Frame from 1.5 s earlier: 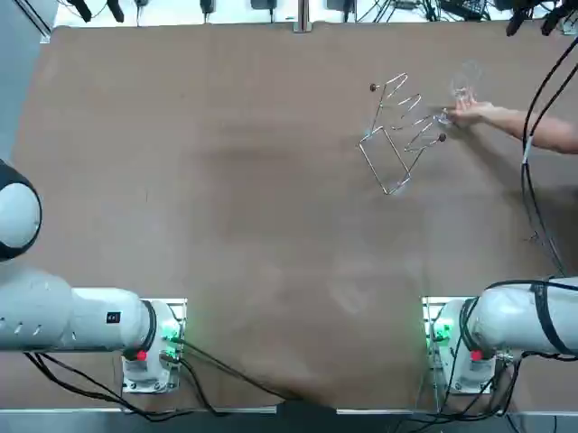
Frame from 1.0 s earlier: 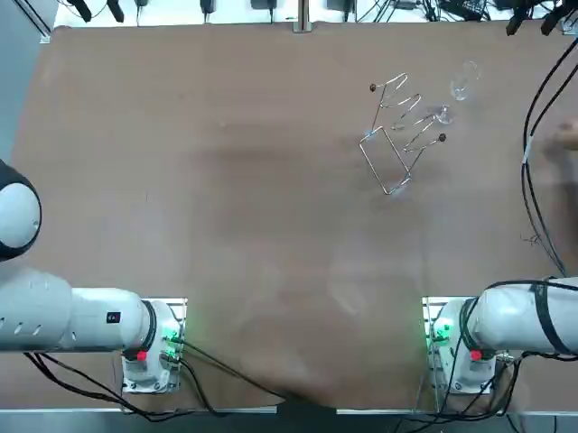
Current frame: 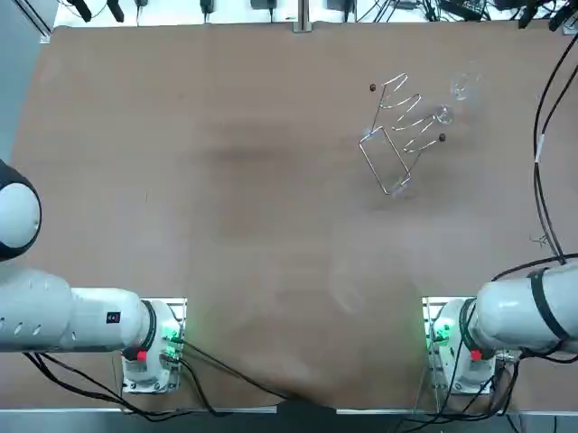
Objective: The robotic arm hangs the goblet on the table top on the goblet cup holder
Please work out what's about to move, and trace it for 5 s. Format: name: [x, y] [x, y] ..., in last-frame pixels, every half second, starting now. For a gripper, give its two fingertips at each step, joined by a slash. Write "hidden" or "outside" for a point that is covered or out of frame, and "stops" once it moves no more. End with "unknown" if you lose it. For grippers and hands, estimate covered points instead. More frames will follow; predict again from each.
right gripper: [521, 27]/[552, 29] [520, 39]/[544, 37] [519, 51]/[537, 46] [512, 72]/[523, 59] [503, 88]/[509, 72] [486, 103]/[491, 85] [474, 110]/[479, 90] [464, 112]/[470, 92] [453, 112]/[459, 91] [448, 111]/[453, 92] [446, 109]/[450, 93]

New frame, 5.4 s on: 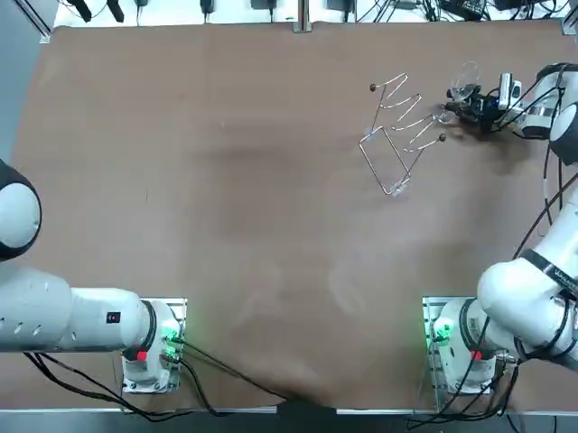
clear glass goblet: [461, 90] [460, 88] [461, 84] [472, 51] [475, 45] [474, 53] [470, 58] [447, 63] [428, 70] [416, 78] [411, 87]
right gripper: [445, 106]/[448, 94] [445, 104]/[447, 96] [449, 94]/[450, 88] [461, 73]/[461, 69] [469, 68]/[470, 64] [468, 67]/[467, 61] [463, 65]/[461, 58] [444, 63]/[441, 57] [427, 70]/[424, 64] [416, 76]/[412, 71] [413, 84]/[408, 79]

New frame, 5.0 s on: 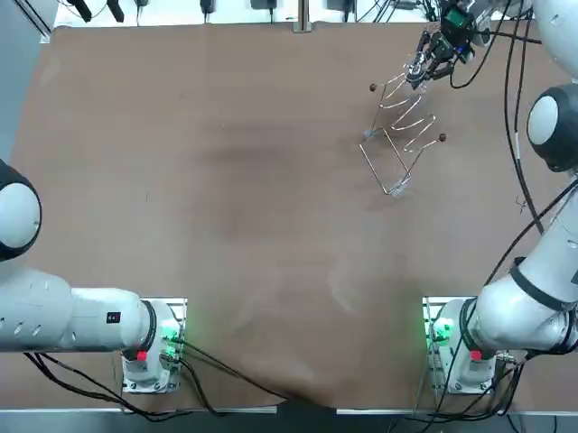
clear glass goblet: [411, 87] [409, 93] [405, 97] [397, 103] [389, 109] stops
right gripper: [413, 84]/[408, 79] [414, 89]/[408, 85] [410, 91]/[405, 87] [409, 95]/[401, 87] [408, 99]/[397, 87] [430, 82]/[419, 68] [461, 57]/[450, 42] [491, 32]/[480, 17] outside outside [505, 27]/[542, 26]

